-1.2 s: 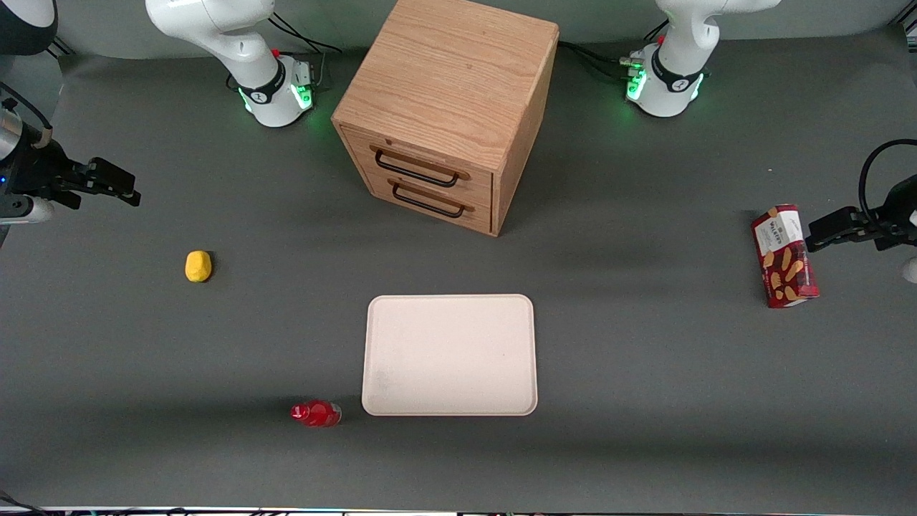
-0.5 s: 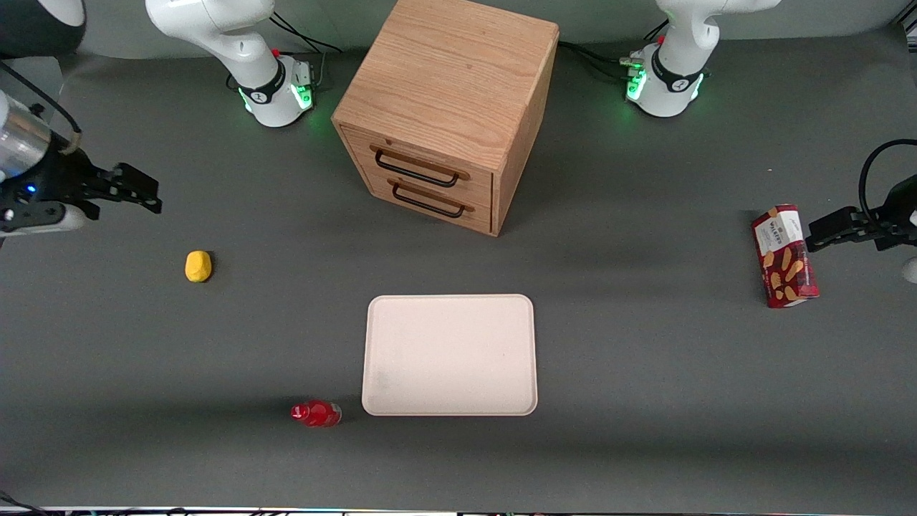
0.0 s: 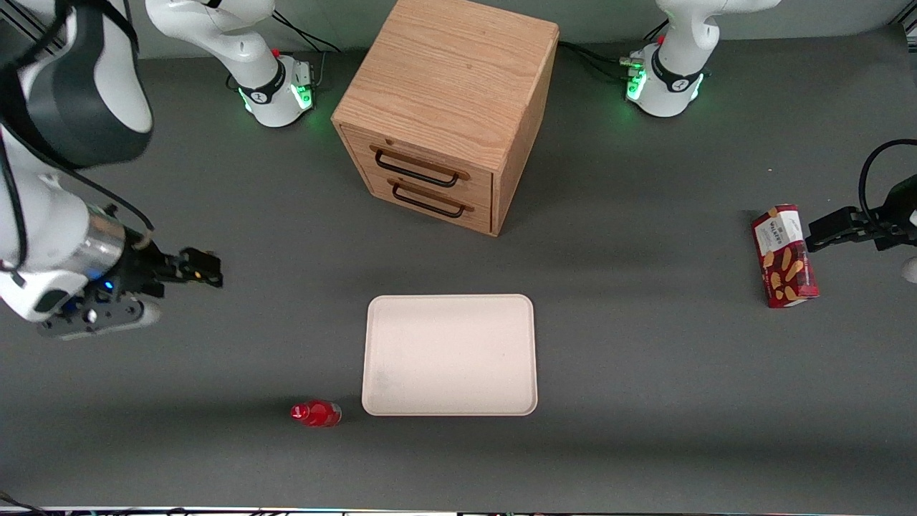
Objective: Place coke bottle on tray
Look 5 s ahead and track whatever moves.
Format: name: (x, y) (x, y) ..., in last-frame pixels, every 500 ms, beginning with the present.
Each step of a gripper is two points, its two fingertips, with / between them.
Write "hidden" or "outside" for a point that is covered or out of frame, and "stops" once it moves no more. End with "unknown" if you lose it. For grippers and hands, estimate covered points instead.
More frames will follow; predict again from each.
red coke bottle: (317, 414) (317, 414) (317, 414) (317, 414) (317, 414) (317, 414) (316, 412) (315, 397) (320, 377) (355, 365) (383, 380)
gripper: (168, 293)/(221, 284) (257, 374)/(305, 363) (277, 403)/(322, 392) (280, 409)/(323, 397) (285, 415)/(324, 404) (291, 417)/(322, 408) (299, 414)/(317, 408) (279, 401)/(298, 395) (290, 376)/(310, 368) (336, 363)/(356, 355) (368, 380)/(386, 373)

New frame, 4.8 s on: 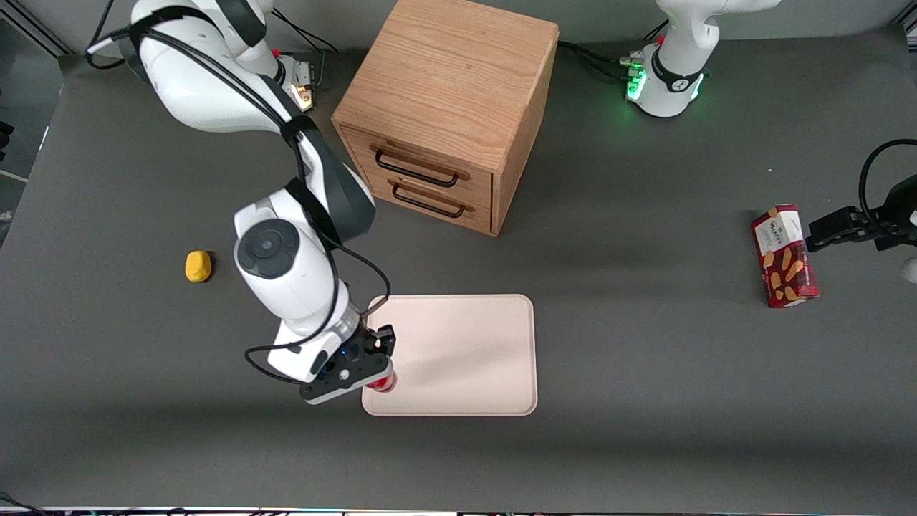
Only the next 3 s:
gripper: (361, 374)/(380, 367) (373, 385)/(390, 378) (372, 384)/(390, 377) (363, 391)/(404, 377) (339, 394)/(385, 382) (227, 327)/(279, 324) (149, 219)/(196, 221)

